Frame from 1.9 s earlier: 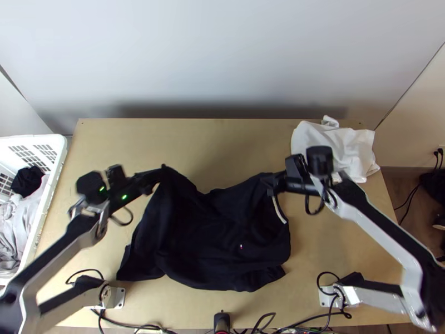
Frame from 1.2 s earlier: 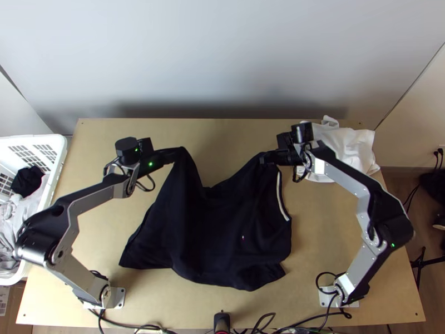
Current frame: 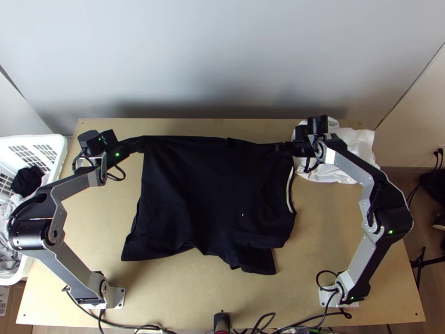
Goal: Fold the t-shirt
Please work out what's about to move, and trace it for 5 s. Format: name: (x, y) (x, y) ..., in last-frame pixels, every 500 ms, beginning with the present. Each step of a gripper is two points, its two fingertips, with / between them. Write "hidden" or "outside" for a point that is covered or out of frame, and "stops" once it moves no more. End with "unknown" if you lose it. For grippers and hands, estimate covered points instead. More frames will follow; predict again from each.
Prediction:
robot's left gripper: (144, 139)/(144, 139) (145, 141)/(145, 141) (134, 138)/(148, 135) (134, 155)/(149, 156) (145, 177)/(159, 180) (145, 179)/(159, 181) (142, 178)/(156, 179) (141, 177)/(155, 178) (139, 176)/(153, 177) (139, 189)/(154, 188) (137, 194)/(153, 189)
robot's right gripper: (281, 148)/(281, 148) (285, 145)/(285, 145) (289, 134)/(309, 136) (277, 201)/(294, 184) (265, 264)/(272, 236) (251, 288)/(256, 260) (250, 270)/(252, 260) (250, 263)/(250, 263) (241, 284)/(241, 284) (234, 295)/(239, 272) (230, 229)/(243, 216)

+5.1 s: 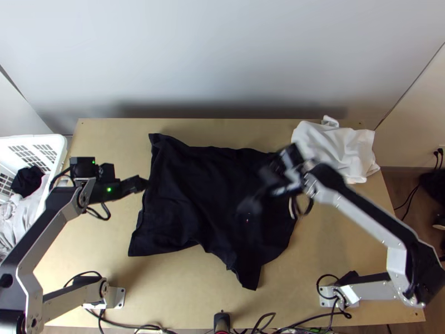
robot's left gripper: (137, 190)/(153, 184) (141, 171)/(158, 164) (140, 170)/(156, 164) (135, 173)/(150, 166) (129, 174)/(145, 166) (129, 173)/(145, 165) (139, 160)/(153, 149) (140, 144)/(153, 133) (148, 139)/(162, 131) (154, 135)/(154, 135) (153, 132)/(153, 132)
robot's right gripper: (235, 207)/(250, 197) (260, 170)/(278, 160) (258, 194)/(271, 174) (247, 183)/(259, 162) (251, 170)/(259, 159) (263, 153)/(263, 153) (268, 150)/(268, 150) (266, 151)/(266, 150) (266, 152)/(266, 152) (269, 147)/(269, 147) (271, 133)/(271, 133)

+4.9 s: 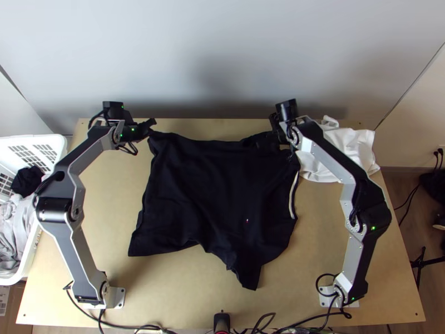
dark navy t-shirt: (215, 200) (215, 198) (214, 196) (214, 201) (214, 207) (215, 210) (215, 212) stops
robot's left gripper: (153, 133)/(153, 133) (153, 130)/(153, 130) (142, 132)/(142, 132) (139, 139)/(139, 139) (147, 153)/(147, 153) (149, 167)/(149, 167) (146, 177)/(146, 177) (143, 181)/(145, 181) (145, 185)/(155, 182) (140, 175)/(153, 168) (137, 171)/(150, 164)
robot's right gripper: (271, 136)/(271, 135) (275, 129)/(275, 129) (283, 130)/(283, 130) (285, 137)/(285, 137) (282, 152)/(283, 152) (285, 162)/(285, 162) (290, 182)/(291, 182) (294, 194)/(294, 194) (286, 202)/(286, 202) (285, 204)/(285, 204) (277, 218)/(295, 206)

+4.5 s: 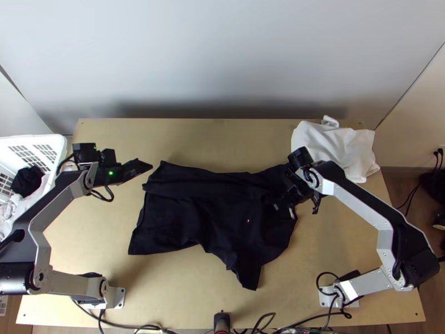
robot's left gripper: (140, 175)/(153, 168) (137, 171)/(150, 164) (137, 189)/(151, 185) (138, 194)/(153, 191) (138, 193)/(154, 191) (138, 222)/(154, 220) (134, 237)/(152, 236) (127, 234)/(145, 235) (136, 236)/(150, 235) (143, 230)/(143, 230) (131, 230)/(147, 229)
robot's right gripper: (285, 204)/(285, 204) (277, 218)/(295, 206) (264, 266)/(273, 238) (249, 297)/(247, 267) (237, 282)/(237, 269) (237, 269)/(237, 269) (237, 266)/(237, 266) (238, 263)/(238, 263) (237, 260)/(238, 260) (241, 235)/(241, 235) (245, 229)/(245, 229)

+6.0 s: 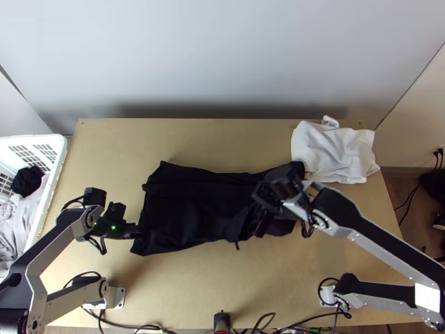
dark navy t-shirt: (218, 206) (218, 204) (218, 201) (219, 200) (219, 199) stops
robot's left gripper: (143, 236)/(143, 236) (141, 208)/(141, 208) (134, 192)/(134, 192) (130, 187)/(130, 187) (137, 180)/(137, 180) (139, 178)/(139, 178) (142, 173)/(142, 173) (145, 172)/(145, 172) (149, 174)/(149, 174) stops
robot's right gripper: (249, 207)/(249, 207) (258, 200)/(259, 200) (272, 204)/(272, 204) (281, 203)/(281, 203) (285, 191)/(285, 191) (286, 189)/(287, 189) (285, 174)/(285, 174) (280, 171)/(280, 171) (280, 173)/(289, 170) (274, 164)/(296, 155) (233, 208)/(251, 194)

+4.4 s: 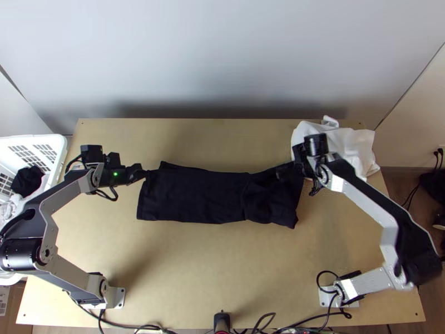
robot's left gripper: (149, 176)/(149, 176) (148, 175)/(148, 175) (150, 169)/(150, 169) (155, 164)/(155, 164) (154, 163)/(158, 160) (133, 175)/(144, 162) (136, 196)/(145, 184) (149, 192)/(158, 182) (149, 187)/(158, 178) (149, 192)/(161, 186) (164, 183)/(165, 183)
robot's right gripper: (276, 167)/(298, 159) (240, 200)/(259, 186) (212, 215)/(230, 202) (201, 198)/(218, 189) stops

